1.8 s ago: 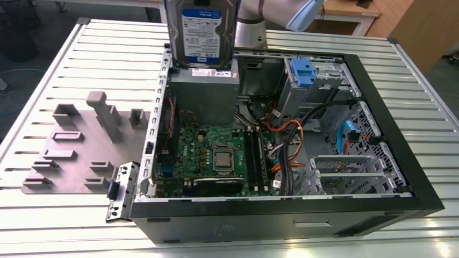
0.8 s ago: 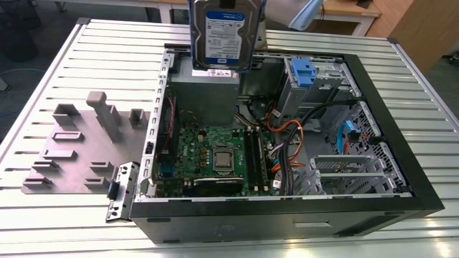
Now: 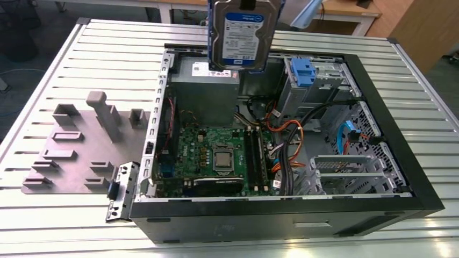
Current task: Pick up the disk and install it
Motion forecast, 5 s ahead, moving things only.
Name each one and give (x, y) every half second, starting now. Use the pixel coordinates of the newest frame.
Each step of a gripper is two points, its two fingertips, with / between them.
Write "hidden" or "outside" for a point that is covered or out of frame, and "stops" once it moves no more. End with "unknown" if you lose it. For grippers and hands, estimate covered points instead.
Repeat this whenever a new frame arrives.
hard disk in blue caddy: (242, 34) (252, 35) (263, 35) (264, 36) (266, 36) (268, 37) (268, 38) (269, 40) (270, 42) (270, 44) (271, 46)
black robot gripper: (247, 9)/(247, 2) (259, 10)/(258, 3) (270, 11)/(269, 4) (272, 11)/(271, 4) (274, 12)/(273, 5) (276, 12)/(275, 5) (277, 14)/(275, 7) (277, 15)/(276, 8) (278, 17)/(277, 9) (279, 19)/(278, 11) (280, 22)/(279, 14)

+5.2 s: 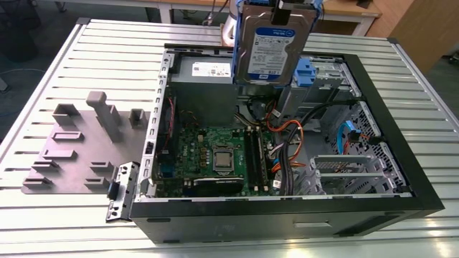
hard disk in blue caddy: (272, 47) (273, 50) (274, 54) (276, 57) (277, 61) (279, 65) (280, 70) (281, 74) (282, 78) stops
black robot gripper: (280, 24)/(279, 15) (282, 27)/(280, 18) (283, 31)/(282, 21) (285, 35)/(283, 25) (286, 39)/(284, 30) (287, 44)/(285, 34) (289, 49)/(287, 38) (290, 54)/(288, 43) (292, 59)/(289, 47) stops

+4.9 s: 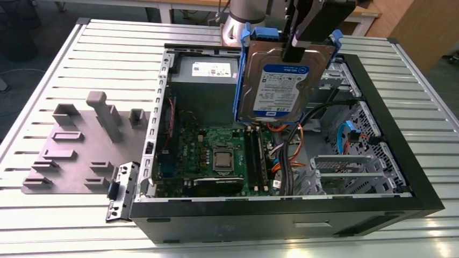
hard disk in blue caddy: (283, 80) (284, 81) (284, 82) (284, 84) (285, 85) (286, 90) (288, 95) (289, 105) (291, 114) (293, 119) (300, 121)
black robot gripper: (293, 60)/(290, 49) (293, 62)/(291, 50) (293, 63)/(291, 52) (294, 65)/(292, 53) (294, 67)/(292, 55) (296, 72)/(293, 60) (297, 78)/(294, 65) (299, 90)/(296, 76) (301, 100)/(298, 85) (304, 106)/(300, 90) (312, 109)/(308, 93)

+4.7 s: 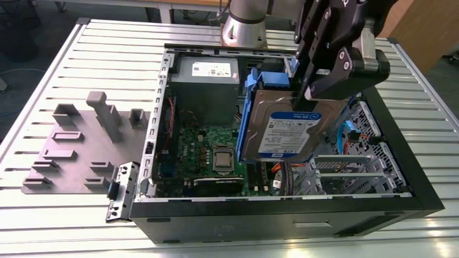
hard disk in blue caddy: (294, 121) (304, 121) (314, 122) (325, 122) (334, 123) (341, 123) (348, 123) (354, 123) (356, 123) stops
black robot gripper: (305, 108)/(301, 92) (317, 109)/(313, 93) (329, 109)/(325, 94) (342, 110)/(337, 94) (353, 110)/(348, 95) (361, 111)/(356, 95) (369, 111)/(363, 95) (376, 111)/(370, 95) (379, 111)/(372, 95) (381, 111)/(374, 95) (382, 111)/(375, 95)

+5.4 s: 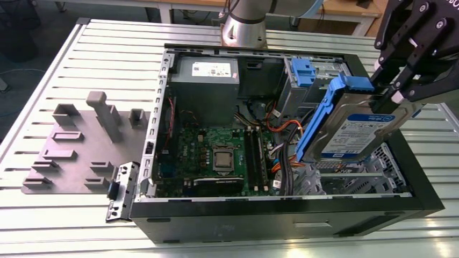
hard disk in blue caddy: (359, 123) (360, 123) (364, 124) (371, 124) (377, 124) (379, 126) (380, 127) (382, 128) stops
black robot gripper: (383, 111)/(376, 95) (383, 112)/(376, 96) (388, 112)/(381, 96) (395, 113)/(388, 97) (403, 113)/(395, 97) (404, 115)/(396, 100) (405, 117)/(397, 101) (407, 118)/(399, 102) (407, 119)/(399, 104) (406, 121)/(398, 105) (405, 123)/(398, 107)

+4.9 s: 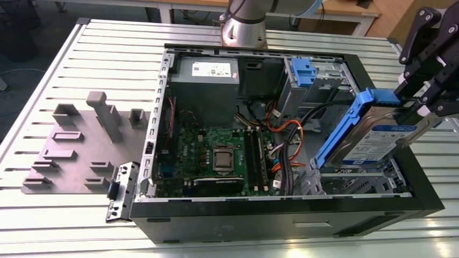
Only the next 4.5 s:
hard disk in blue caddy: (381, 131) (379, 133) (378, 136) (375, 139) (372, 143) (369, 146) (366, 150) (362, 153) (359, 156) (355, 160)
black robot gripper: (406, 123)/(398, 107) (404, 125)/(396, 109) (401, 128)/(393, 113) (396, 132)/(389, 117) (392, 136)/(385, 121) (388, 140)/(382, 125) (383, 144)/(378, 129) (379, 148)/(374, 133) (375, 152)/(370, 138) (371, 155)/(366, 142)

